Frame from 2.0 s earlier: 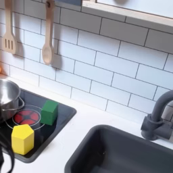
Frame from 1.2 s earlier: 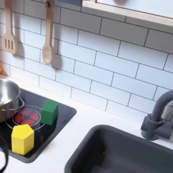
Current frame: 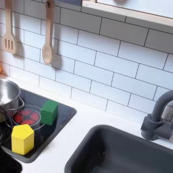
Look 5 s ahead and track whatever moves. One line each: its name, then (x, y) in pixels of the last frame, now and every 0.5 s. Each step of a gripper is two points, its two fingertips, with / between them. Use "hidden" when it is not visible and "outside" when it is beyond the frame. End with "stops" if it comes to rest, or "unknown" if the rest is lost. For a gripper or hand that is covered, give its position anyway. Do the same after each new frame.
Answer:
gripper: outside outside outside/(18, 149) outside/(12, 118) outside outside outside outside outside outside outside

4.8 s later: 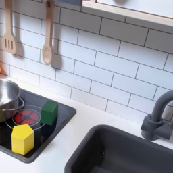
gripper: outside outside outside outside/(2, 83) outside/(11, 84) outside/(11, 89) outside/(6, 103) outside outside outside outside

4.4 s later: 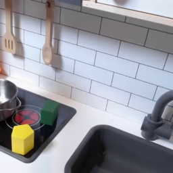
steel pot: (4, 100) (3, 99) (2, 99) (1, 98) stops
gripper: outside outside outside outside outside outside outside outside outside/(19, 85) (7, 97)/(30, 99) (4, 106)/(28, 111)

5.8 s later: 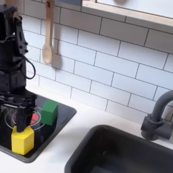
gripper: outside/(24, 126) outside/(25, 124) (4, 122)/(31, 125) (7, 126)/(34, 129) (6, 127)/(33, 129) (6, 126)/(33, 128) (7, 127)/(34, 129) (12, 131)/(38, 133) (13, 132)/(38, 135) (12, 136)/(37, 138) (12, 138)/(37, 141)

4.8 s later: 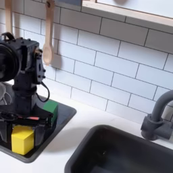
yellow pentagonal block: (23, 139) (22, 139) (21, 139) (22, 134) (23, 128) (21, 118) (18, 110) (10, 98) (3, 87) hidden hidden
gripper: (12, 137)/(37, 140) (12, 138)/(35, 141) (13, 138)/(32, 140) (16, 134)/(35, 136) (14, 128)/(33, 129) (13, 115)/(32, 116) (9, 109)/(28, 109) (3, 97)/(22, 97) outside/(10, 86) outside outside

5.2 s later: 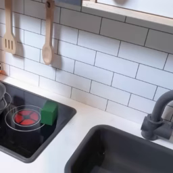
steel pot: (1, 98) (1, 98) (1, 98) (1, 98) (1, 98) (1, 98) (1, 98) (1, 98) (1, 98) (1, 98) (2, 101)
gripper: outside outside outside outside outside outside outside outside outside outside outside/(3, 100)

